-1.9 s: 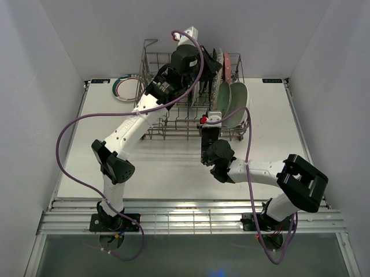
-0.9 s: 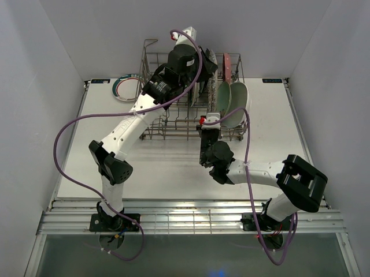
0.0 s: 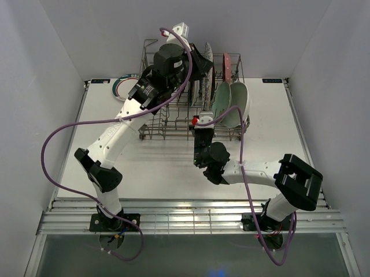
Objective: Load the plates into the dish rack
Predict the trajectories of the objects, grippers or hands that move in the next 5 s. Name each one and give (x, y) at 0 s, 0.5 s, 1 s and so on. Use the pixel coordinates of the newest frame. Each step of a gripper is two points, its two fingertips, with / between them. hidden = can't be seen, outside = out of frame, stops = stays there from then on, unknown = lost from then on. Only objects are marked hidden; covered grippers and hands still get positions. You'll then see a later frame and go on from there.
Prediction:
speckled beige plate: (206, 79) (205, 79) (204, 82) (204, 88) (203, 89) (203, 90) (203, 91) (203, 93) stops
robot's left gripper: (211, 64)/(213, 64) (208, 63)/(209, 63) (206, 66)/(207, 65) (206, 69)/(207, 68) (207, 67)/(209, 66) (206, 64)/(208, 64) (207, 71)/(208, 70) (207, 74)/(209, 73) (209, 79)/(220, 74) (198, 71)/(213, 67) (131, 64)/(145, 59)
robot's right gripper: (202, 111)/(206, 111) (202, 110)/(205, 110) (201, 112)/(205, 111) (202, 113)/(205, 113) (202, 110)/(205, 110) (201, 108)/(205, 108) (197, 108)/(207, 108) (197, 110)/(210, 110) (205, 114)/(220, 114) (210, 116)/(226, 116) (210, 117)/(229, 117)

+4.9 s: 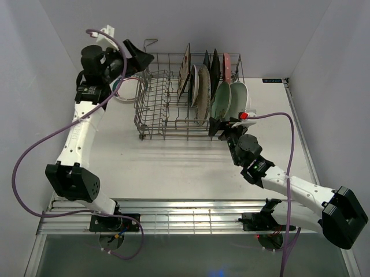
white plate with green and red rim: (129, 88) (129, 88) (129, 88) (129, 88) (129, 88) (129, 88) (131, 87) (129, 89) (121, 91) (109, 86) (95, 74)
robot's left gripper: (140, 61)/(154, 57) (85, 72)/(95, 64) (101, 88)/(107, 77) (102, 96)/(108, 84) (107, 98)/(113, 87) (114, 96)/(120, 85) (118, 93)/(121, 88) (117, 95)/(117, 95) (108, 97)/(108, 97) (95, 90)/(95, 90) (80, 81)/(80, 81)

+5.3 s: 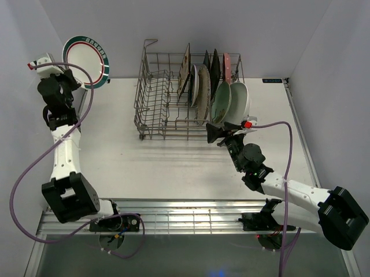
white plate with green and red rim: (86, 62) (99, 63) (133, 90) (157, 111) (171, 125) (175, 128) (177, 131) (175, 124) (169, 99) (167, 77) (168, 78)
robot's left gripper: (69, 70)/(69, 70) (77, 71)/(77, 71) (109, 91)/(109, 91) (140, 111)/(140, 111) (149, 116)/(149, 116) (155, 118)/(155, 118) (158, 119)/(158, 119) (152, 111)/(162, 123) (127, 96)/(146, 107) (115, 101)/(137, 107) (118, 105)/(139, 113)
robot's right gripper: (207, 123)/(224, 122) (199, 127)/(215, 122) (194, 136)/(208, 123) (187, 141)/(197, 128) (190, 138)/(197, 127) (194, 133)/(196, 130) (199, 130)/(200, 130) (195, 124)/(195, 124) (188, 95)/(188, 95) (184, 78)/(184, 78) (184, 78)/(184, 77)

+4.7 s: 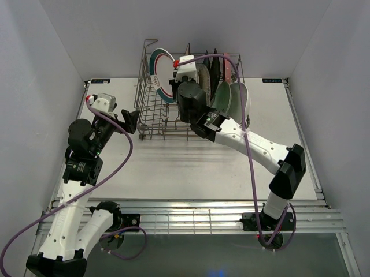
white plate with green and red rim: (165, 76) (172, 80) (176, 87) (177, 91) (178, 95) (181, 97) stops
robot's left gripper: (117, 103)/(138, 110) (120, 107)/(141, 115) (122, 109)/(142, 117) (123, 111)/(143, 119) stops
robot's right gripper: (180, 77)/(181, 77) (183, 76)/(184, 76) (184, 81)/(185, 81) (182, 85)/(183, 85) (183, 91)/(184, 91) (185, 95)/(185, 95) (180, 100)/(183, 99) (175, 104)/(182, 102) (174, 106)/(185, 103) (173, 106)/(184, 103) (180, 103)/(183, 102)

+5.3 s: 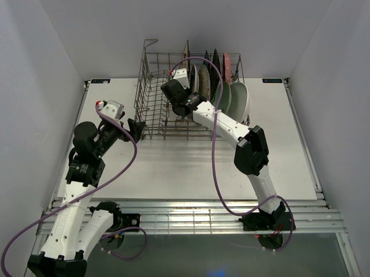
robot's left gripper: (125, 112)/(145, 122) (125, 112)/(145, 122) (126, 113)/(145, 122) (126, 113)/(145, 123) (126, 114)/(145, 123) (126, 114)/(145, 123) (123, 114)/(142, 122) (115, 115)/(136, 120) (113, 125)/(134, 130) stops
robot's right gripper: (185, 102)/(186, 102) (186, 102)/(187, 102) (186, 103)/(187, 103) (186, 104)/(188, 104) (173, 106)/(186, 106) (169, 102)/(188, 102) (182, 115)/(202, 109) (225, 126)/(245, 121) (252, 144)/(270, 141) (244, 147)/(263, 145) (245, 148)/(264, 146)

